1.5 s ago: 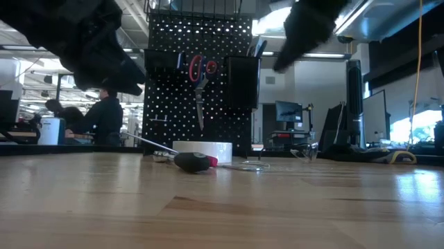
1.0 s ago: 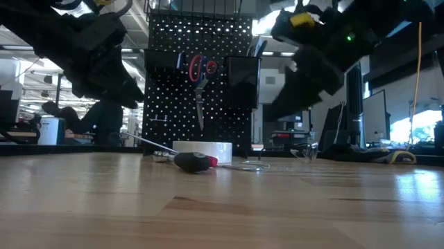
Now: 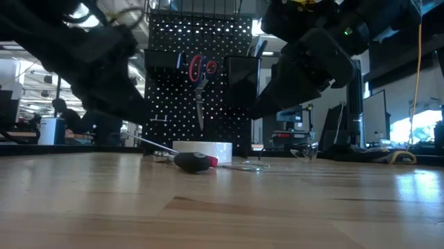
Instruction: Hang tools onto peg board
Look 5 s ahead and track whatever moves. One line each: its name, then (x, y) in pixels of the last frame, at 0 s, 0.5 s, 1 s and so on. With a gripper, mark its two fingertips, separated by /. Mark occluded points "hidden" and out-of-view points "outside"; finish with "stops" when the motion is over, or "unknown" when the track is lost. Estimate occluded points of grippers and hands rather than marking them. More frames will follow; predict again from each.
black-handled adjustable wrench: (181, 160) (183, 160) (184, 159) (185, 159) (194, 159) (201, 158) (186, 158) (134, 156) (122, 156) (125, 147) (141, 105)
white tape roll: (203, 152) (205, 152) (208, 152) (210, 152) (215, 152) (220, 152) (224, 152) stops
red-handled screwdriver: (173, 149) (176, 151) (179, 152) (181, 153) (188, 152) (194, 151) (195, 151) (189, 161) stops
robot's left gripper: (145, 121)/(150, 115) (152, 145)/(163, 140) (153, 155)/(165, 153) (166, 147)/(177, 141) (178, 155)/(191, 151) (182, 148)/(195, 144) (176, 159)/(188, 157) (129, 148)/(139, 149) (129, 149)/(138, 149) (129, 163)/(132, 164) (147, 123)/(148, 123)
robot's right gripper: (249, 117)/(249, 115) (249, 117)/(249, 115) (249, 117)/(249, 115) (250, 118)/(249, 115) (249, 117)/(249, 115) (250, 117)/(249, 115) (251, 118)/(250, 116) (253, 120)/(252, 117) (252, 120)/(252, 117) (253, 120)/(252, 117) (274, 128)/(269, 124)

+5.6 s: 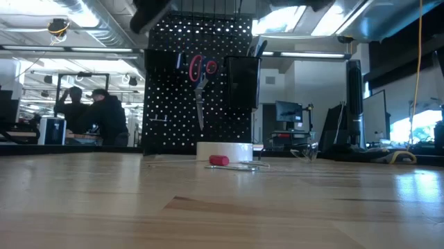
black-handled adjustable wrench: (160, 4) hidden hidden hidden hidden hidden hidden (255, 2) (255, 9) (250, 29) (247, 45)
robot's right gripper: outside/(273, 1) outside outside outside outside outside outside outside outside (244, 11)/(246, 12) (239, 29)/(242, 30)

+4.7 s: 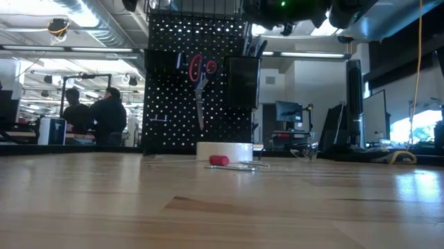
black-handled adjustable wrench: (248, 38) (246, 50) (246, 54) stops
robot's right gripper: (243, 15)/(245, 17) (240, 33)/(243, 34) (239, 38)/(243, 40) (235, 34)/(246, 39) (232, 7)/(246, 10) outside (251, 38)/(262, 41) (239, 37)/(247, 40) (244, 37)/(246, 38) (251, 9)/(253, 10) (242, 34)/(244, 35)

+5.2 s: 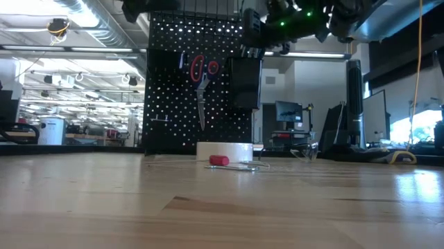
black-handled adjustable wrench: (245, 55) (246, 62) (247, 63) stops
white tape roll: (224, 152) (224, 152) (224, 152) (224, 152) (224, 152) (224, 152) (224, 152) (224, 152) (224, 152) (229, 153) (236, 153)
robot's left gripper: (179, 5)/outside (179, 7)/outside (179, 7)/outside (179, 7)/outside (179, 7)/outside (180, 8)/outside (179, 11)/outside (187, 68)/(189, 65) (207, 111)/(207, 114) (208, 142)/(204, 147) (214, 139)/(211, 144)
robot's right gripper: (241, 42)/(243, 43) (239, 49)/(243, 51) (242, 29)/(253, 33) outside (253, 22)/(254, 23) (252, 18)/(252, 19) outside (298, 64)/(298, 64) (318, 94)/(318, 94) (321, 103)/(321, 103) (324, 100)/(323, 100)

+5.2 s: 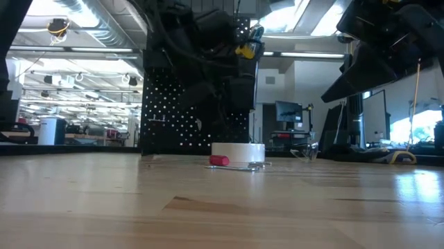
white tape roll: (238, 153) (214, 134) (190, 115) (166, 96) (164, 102) (161, 108) (161, 109) (173, 88) (185, 68) (177, 86) (156, 130)
robot's left gripper: (224, 132)/(222, 136) (230, 151)/(229, 158) (230, 135)/(229, 138) (166, 104)/(164, 110) (155, 128)/(154, 133) (156, 124)/(155, 129) (154, 126)/(154, 131) (163, 123)/(163, 129) (186, 81)/(186, 88) (190, 70)/(190, 78) (159, 132)/(156, 137)
robot's right gripper: (323, 100)/(323, 100) (324, 100)/(323, 100) (323, 100)/(323, 100) (322, 99)/(322, 99) (319, 98)/(319, 98) (320, 98)/(319, 99) (316, 93)/(316, 94) (316, 92)/(315, 92) (297, 61)/(297, 65) (214, 50)/(226, 66) (222, 93)/(228, 100)

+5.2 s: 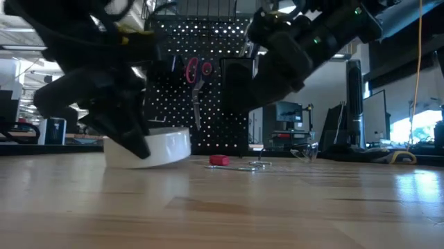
white tape roll: (147, 148) (127, 151) (119, 152) (131, 153) (127, 152) (135, 136) (147, 116) (149, 112) (148, 114) (149, 116) (152, 119)
robot's left gripper: (146, 153)/(143, 157) (118, 119)/(114, 115) (72, 120)/(88, 120) (90, 138)/(107, 135) (97, 149)/(114, 145) (112, 153)/(117, 153) (140, 98)/(145, 99) (124, 108)/(129, 108) (123, 110)/(128, 110) (130, 115)/(136, 114) (134, 117)/(140, 116)
robot's right gripper: (233, 109)/(237, 111) (237, 115)/(243, 117) (250, 128)/(255, 130) (252, 130)/(256, 133) (252, 131)/(256, 133) (252, 131)/(257, 133) (252, 131)/(257, 133) (252, 138)/(257, 138) (248, 132)/(253, 133) stops

